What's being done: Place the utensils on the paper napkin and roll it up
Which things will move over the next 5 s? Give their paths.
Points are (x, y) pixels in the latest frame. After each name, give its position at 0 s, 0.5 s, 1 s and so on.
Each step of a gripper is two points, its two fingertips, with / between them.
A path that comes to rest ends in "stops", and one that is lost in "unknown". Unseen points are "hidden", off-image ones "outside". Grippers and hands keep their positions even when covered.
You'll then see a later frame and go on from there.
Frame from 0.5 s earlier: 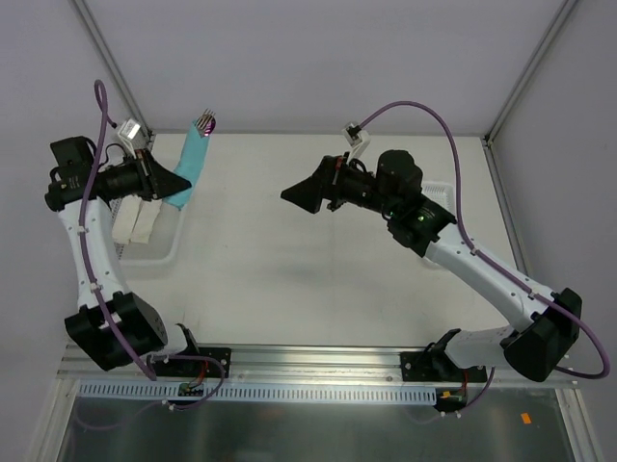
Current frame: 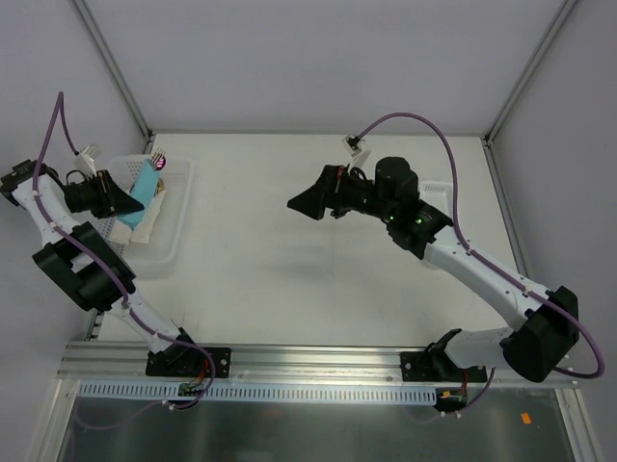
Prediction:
teal napkin roll with utensils: (143, 192) (148, 198) (153, 205) (157, 211) (157, 213) (157, 213) (157, 213) (157, 213) (157, 213) (157, 213) hidden
robot's left gripper: (141, 205)/(143, 204) (143, 216)/(145, 215) (153, 219)/(155, 218) (157, 225)/(159, 224) (154, 229)/(159, 226) (143, 221)/(153, 216) (154, 212)/(159, 211) (166, 215)/(168, 214) (159, 218)/(161, 217) (152, 199)/(155, 198) (213, 168)/(232, 178)
robot's right gripper: (289, 202)/(308, 198) (295, 206)/(314, 203) (298, 206)/(316, 205) (301, 204)/(318, 205) (302, 203)/(319, 204) (302, 203)/(318, 204) (303, 202)/(319, 204) (303, 202)/(319, 205) (305, 205)/(321, 208) (306, 207)/(322, 210) (330, 205)/(353, 205)

